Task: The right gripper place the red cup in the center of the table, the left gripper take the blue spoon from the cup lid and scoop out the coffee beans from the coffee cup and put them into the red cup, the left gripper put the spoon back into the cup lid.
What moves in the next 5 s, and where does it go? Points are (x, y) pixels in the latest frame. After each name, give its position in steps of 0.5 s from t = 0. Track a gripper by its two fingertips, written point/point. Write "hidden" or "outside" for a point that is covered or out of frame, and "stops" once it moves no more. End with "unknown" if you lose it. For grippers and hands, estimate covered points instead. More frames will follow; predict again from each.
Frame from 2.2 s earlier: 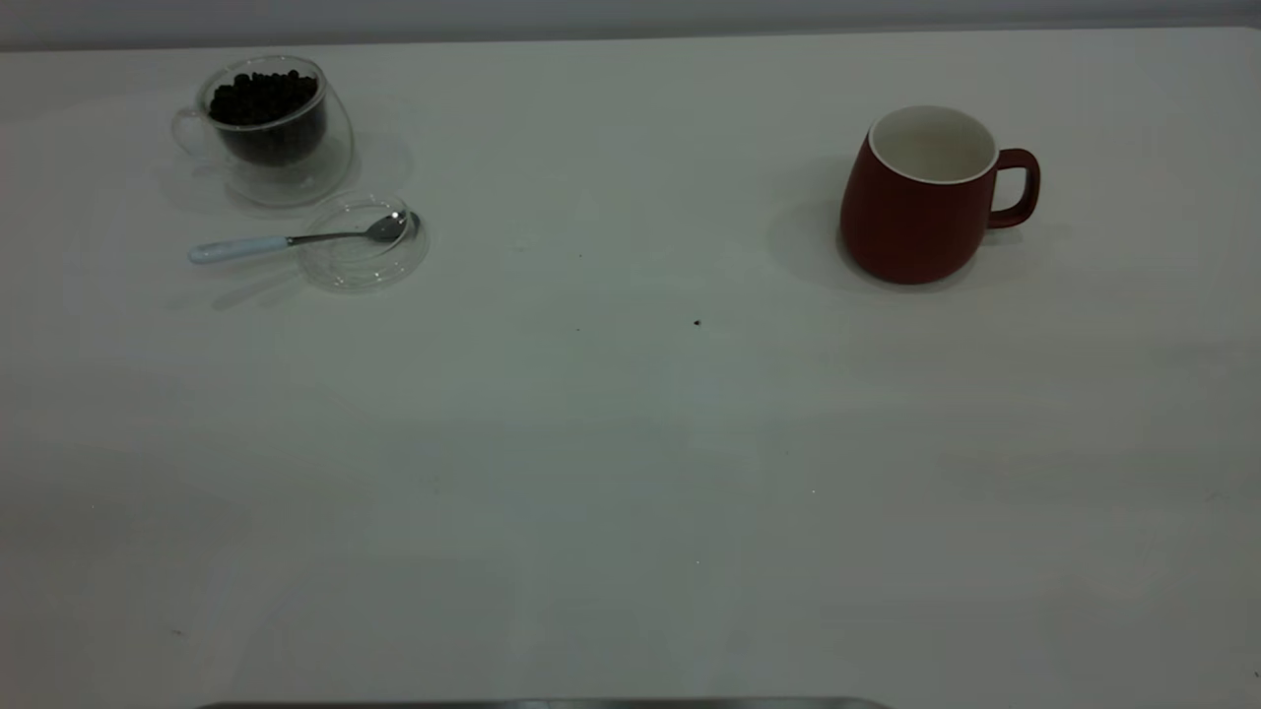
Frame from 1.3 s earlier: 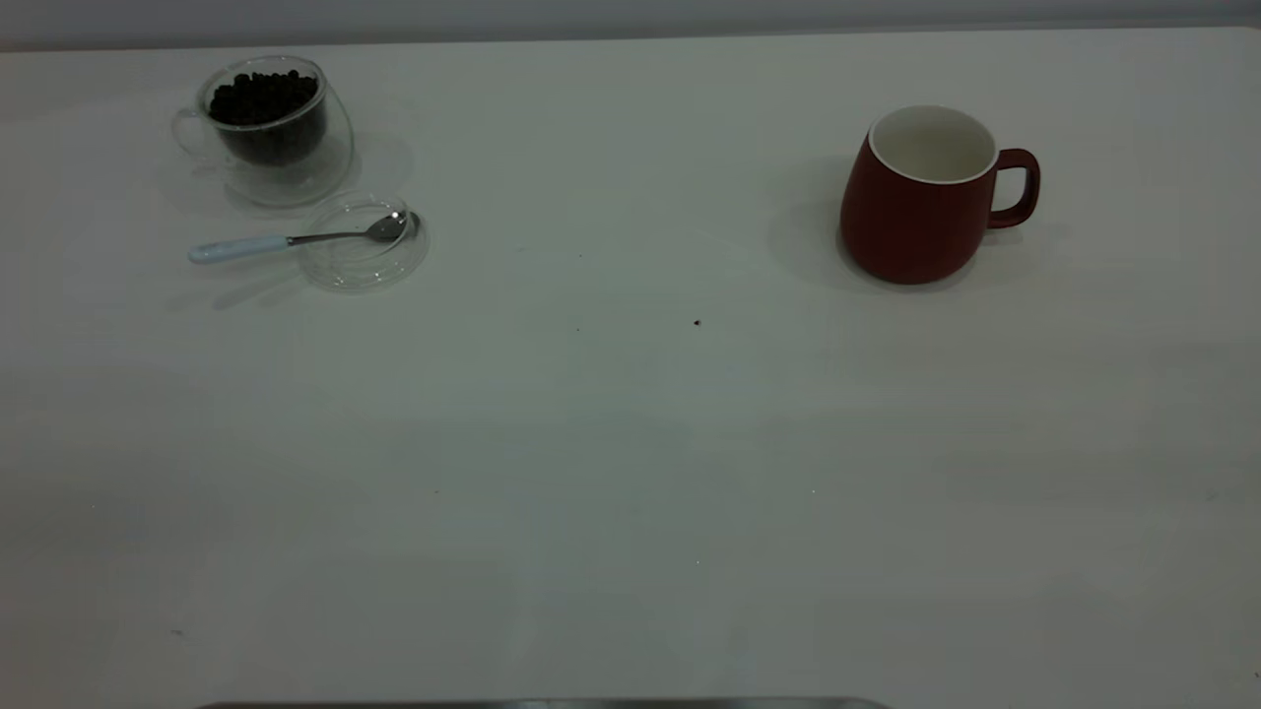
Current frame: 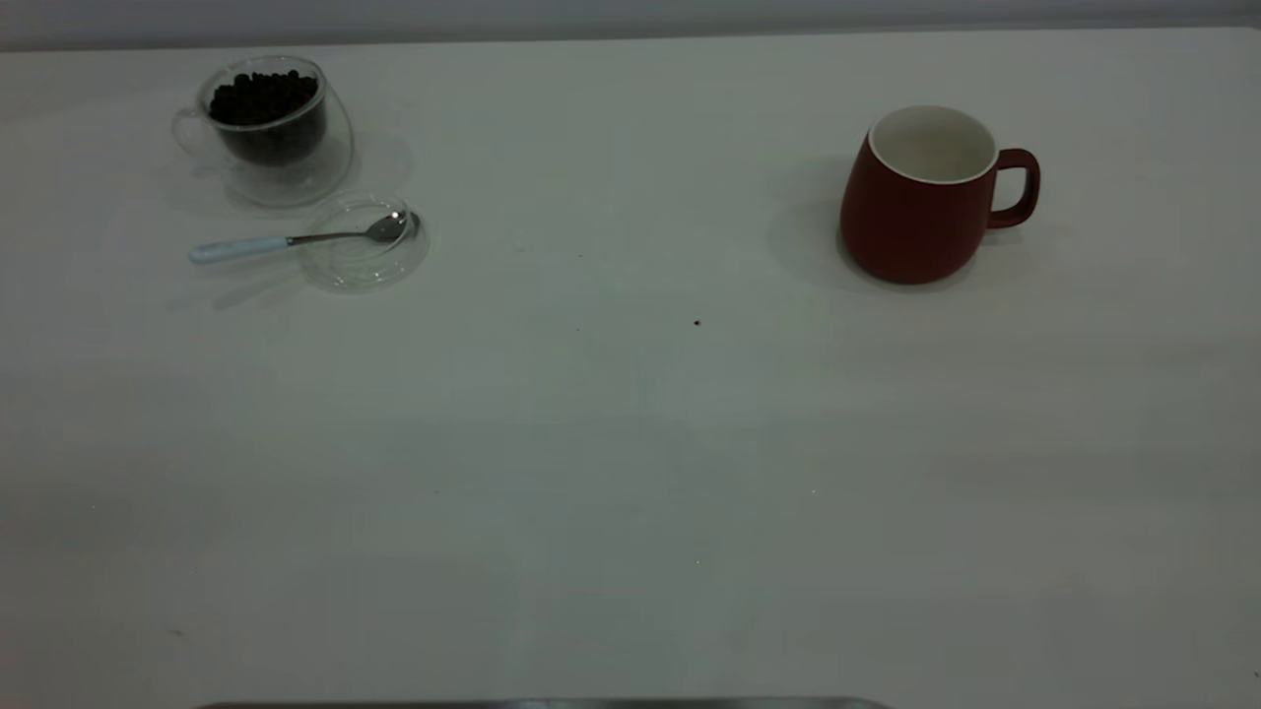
red cup: (930, 193) (930, 193) (930, 193) (930, 193) (930, 193) (868, 191) (750, 187) (702, 186) (697, 187) (681, 190) (651, 196)
robot's right gripper: outside outside outside (1101, 64)/(1169, 85) (1036, 172)/(1092, 194) (943, 182)/(997, 198) (802, 208)/(858, 214) (723, 243)/(779, 240) (833, 154)/(886, 153) (812, 151)/(864, 153) (712, 173)/(765, 175)

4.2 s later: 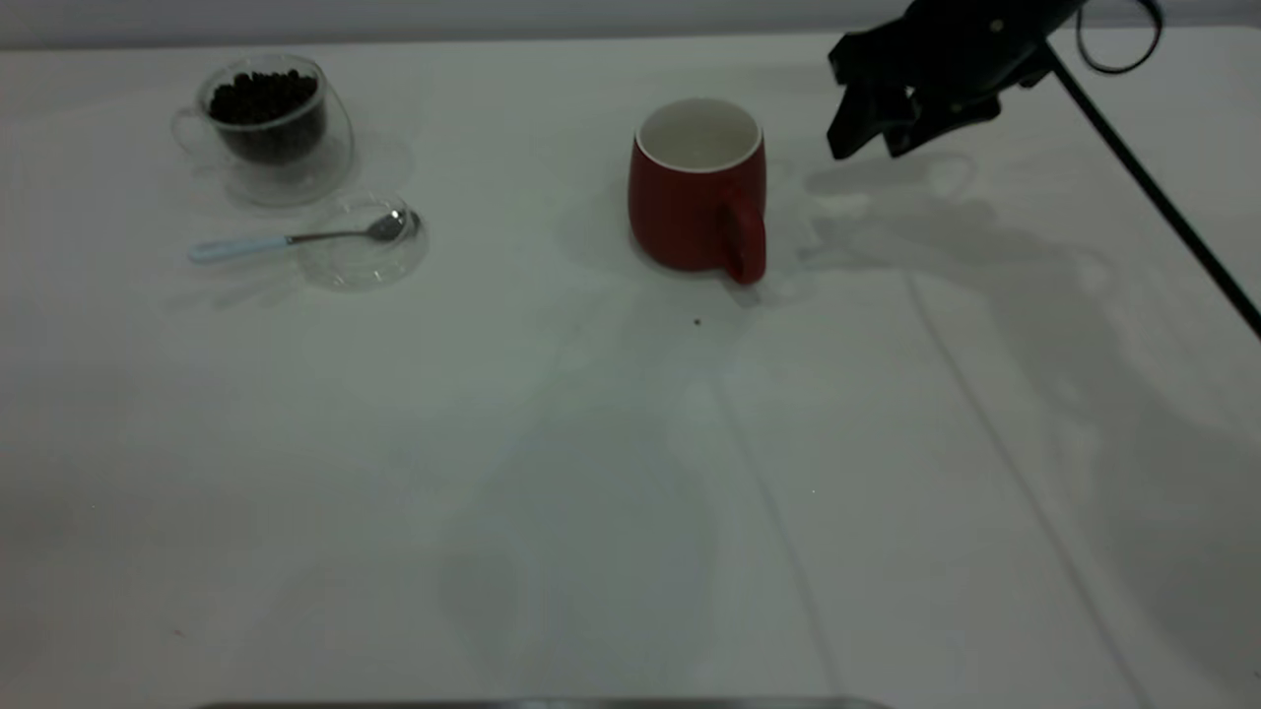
red cup: (697, 187) (667, 193) (636, 199) (619, 203) stops
robot's right gripper: (843, 143)/(896, 144) (760, 157)/(813, 160) (695, 188)/(748, 187) outside outside outside outside outside stops

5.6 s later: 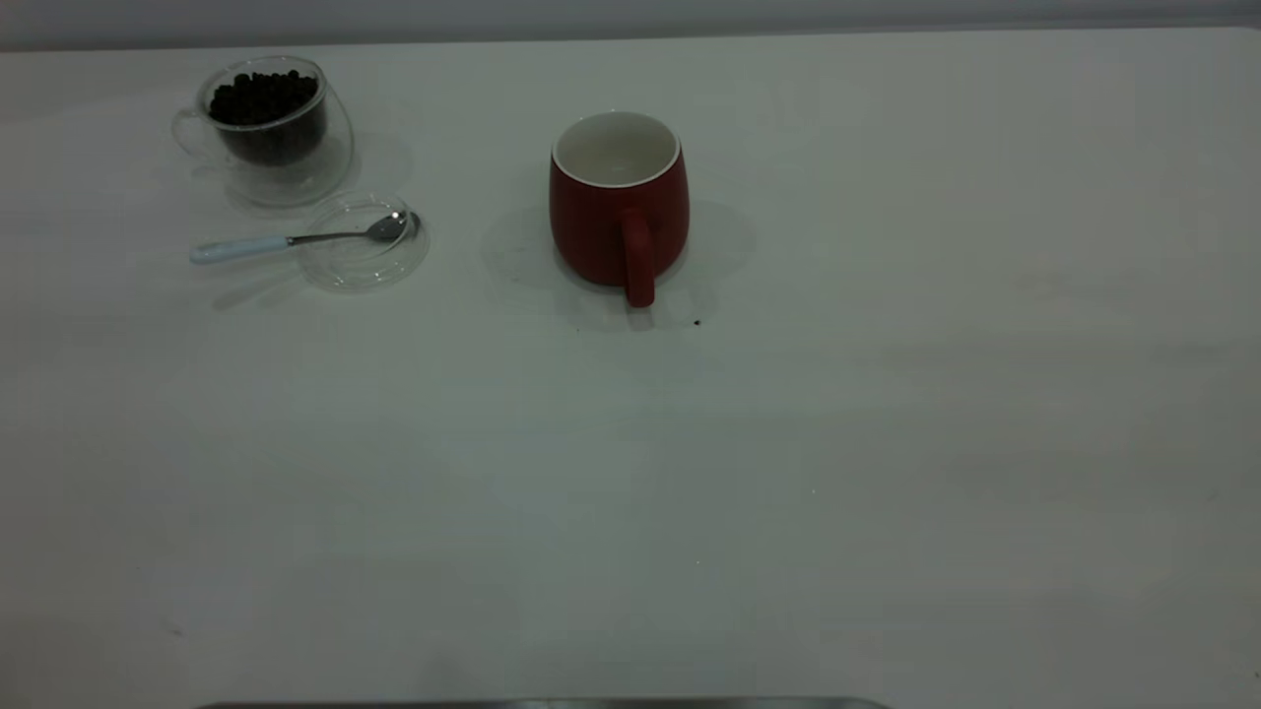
robot's left gripper: outside outside outside (15, 247)/(74, 200) (134, 204)/(171, 156) (159, 250)/(194, 203) (183, 268)/(216, 221) (222, 264)/(257, 220) (220, 295)/(256, 252) (246, 331)/(282, 285) (263, 320)/(296, 269)

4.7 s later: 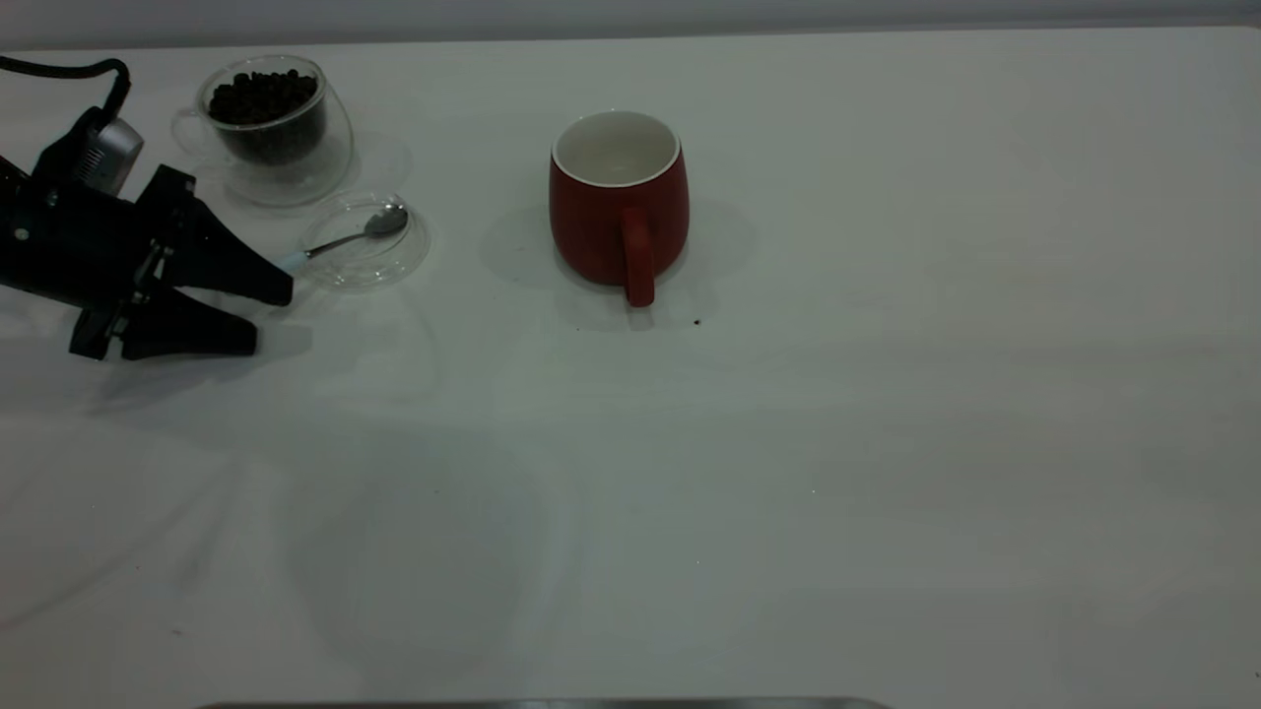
blue-handled spoon: (317, 250) (318, 250) (319, 250) (323, 241) (284, 228) (171, 130) (56, 59) (72, 65) (131, 87) (190, 110) (193, 111)
clear glass lid: (365, 240) (365, 240) (365, 240) (365, 235) (400, 244) stops
robot's left gripper: (258, 341)/(292, 291) (264, 318)/(295, 270) (276, 283)/(287, 264) (285, 268)/(291, 256) (237, 257)/(240, 242) (131, 182)/(131, 165) outside (20, 71)/(27, 58) (85, 124)/(91, 112) (157, 141)/(162, 128) (108, 131)/(113, 118)

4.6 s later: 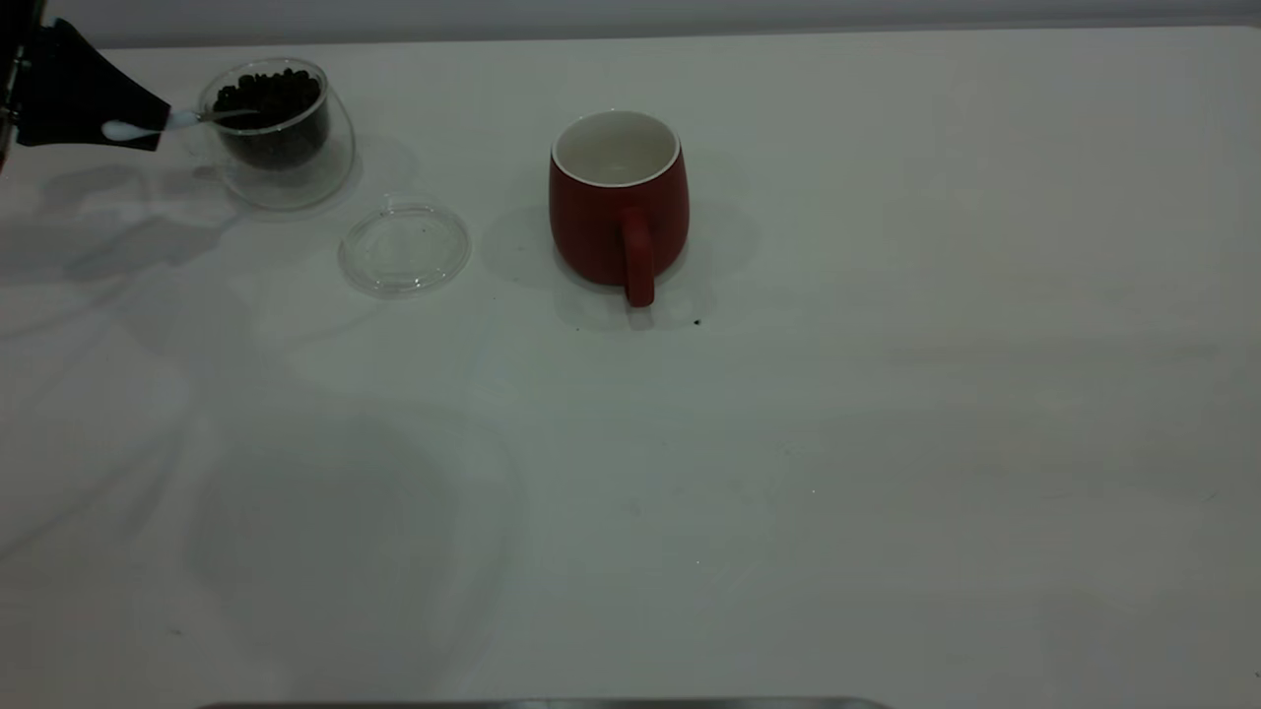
blue-handled spoon: (207, 116) (188, 110) (168, 103) (150, 96) (150, 96) (138, 98) (160, 82) (183, 66) (258, 55) (353, 48) (419, 58)
robot's left gripper: (153, 133)/(158, 119) (94, 132)/(98, 119) (96, 118)/(99, 104) (96, 115)/(100, 102) (96, 116)/(100, 101) (83, 116)/(87, 103) (97, 108)/(102, 94) (113, 78)/(117, 64) (223, 75)/(229, 62) (305, 64)/(311, 50) (366, 74)/(373, 61)

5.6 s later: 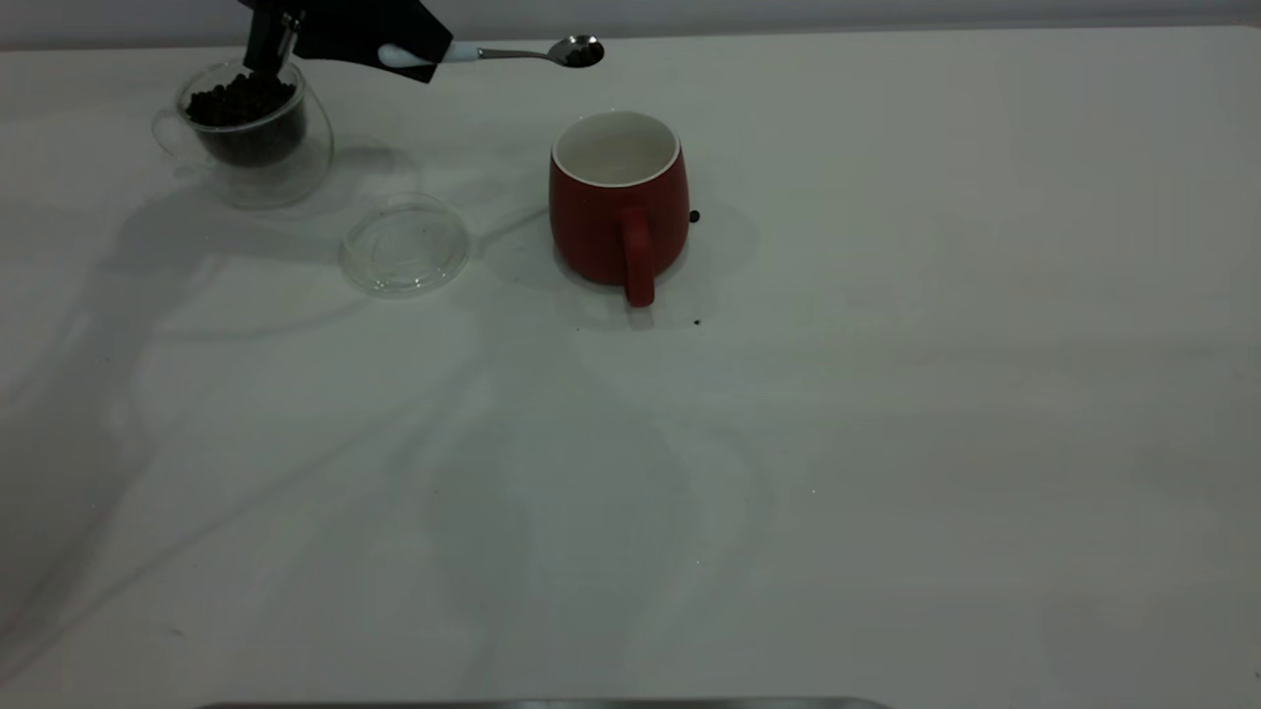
blue-handled spoon: (493, 53) (521, 95) (530, 96) (523, 114) (516, 113) (508, 118) (524, 123) hidden hidden hidden (223, 128)
robot's left gripper: (438, 63)/(445, 50) (464, 101)/(473, 90) (472, 104)/(479, 96) (463, 119)/(470, 113) (458, 114)/(465, 111) (450, 121)/(457, 119) (465, 117)/(471, 118) (393, 14)/(400, 12) outside outside (137, 119)/(149, 111)

